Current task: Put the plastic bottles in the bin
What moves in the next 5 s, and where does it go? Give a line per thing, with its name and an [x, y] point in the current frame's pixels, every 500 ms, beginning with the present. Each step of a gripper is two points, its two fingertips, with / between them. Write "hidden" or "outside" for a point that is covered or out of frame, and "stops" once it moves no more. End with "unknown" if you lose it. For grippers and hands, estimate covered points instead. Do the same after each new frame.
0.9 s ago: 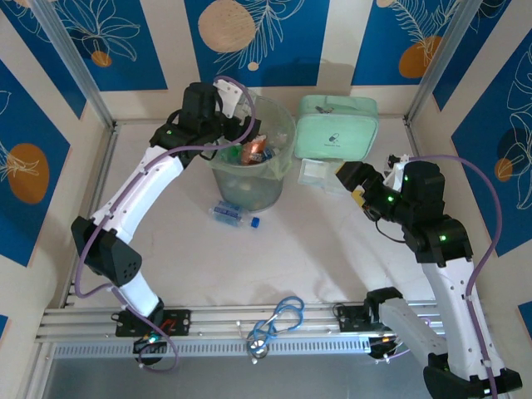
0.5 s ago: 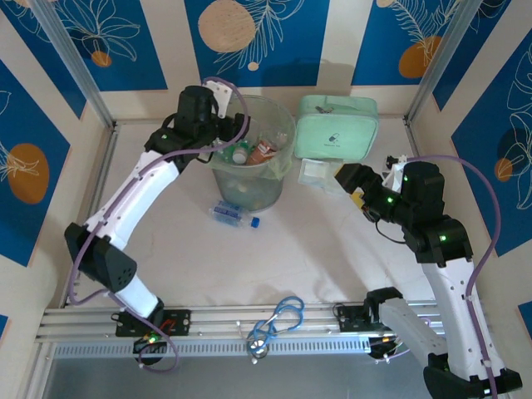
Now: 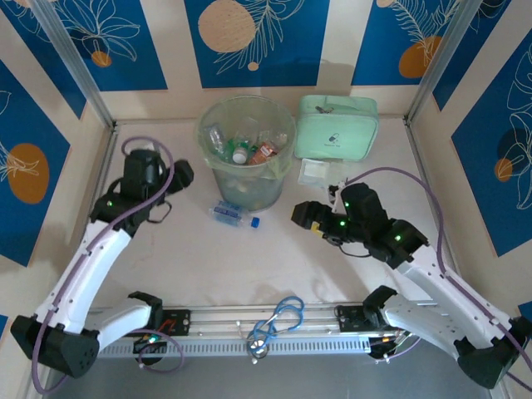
clear bottle with blue cap: [233, 215] [233, 215] [233, 216] [233, 216] [233, 222] [238, 237] [248, 244] [248, 244] [249, 246] [257, 233] [287, 186]
robot's left gripper: [164, 178]/[186, 168] [193, 225]/[208, 206] [203, 220]/[216, 199] [212, 219]/[223, 200] [215, 219]/[224, 206] [219, 236]/[232, 224] [227, 227]/[249, 217] [176, 215]/[197, 202] [174, 214]/[194, 200] [179, 206]/[199, 193] [225, 167]/[236, 162]
robot's right gripper: [294, 214]/[314, 225] [286, 217]/[306, 226] [285, 219]/[304, 229] [287, 218]/[306, 228] [289, 220]/[309, 230] [282, 223]/[303, 232] [263, 237]/[291, 242] [239, 240]/[269, 235] [241, 246]/[263, 240] [249, 237]/[267, 233] [283, 182]/[298, 187]

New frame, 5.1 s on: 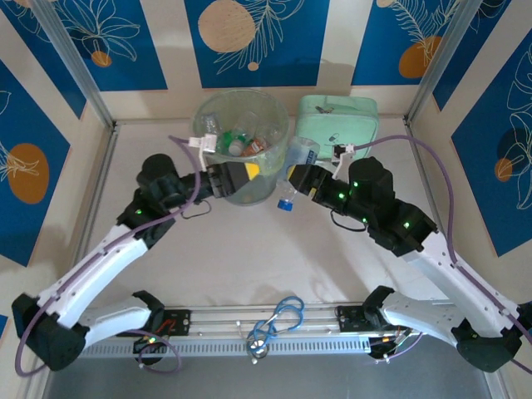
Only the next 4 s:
clear bottle with blue cap: [297, 171] [283, 145] [269, 118] [256, 108] [246, 121] [238, 132] stops
robot's left gripper: [250, 169]/[257, 168] [277, 181]/[284, 184] [173, 157]/[200, 146] [178, 174]/[205, 162] [174, 173]/[201, 160] [149, 166]/[181, 155] [141, 195]/[172, 191] [142, 197]/[171, 193] [149, 193]/[178, 191]
robot's right gripper: [290, 172]/[303, 178] [292, 156]/[302, 164] [274, 108]/[285, 119] [250, 103]/[262, 116] [246, 100]/[261, 116] [293, 128]/[320, 138] [358, 223]/[388, 235] [374, 213]/[403, 225] [344, 184]/[371, 186]

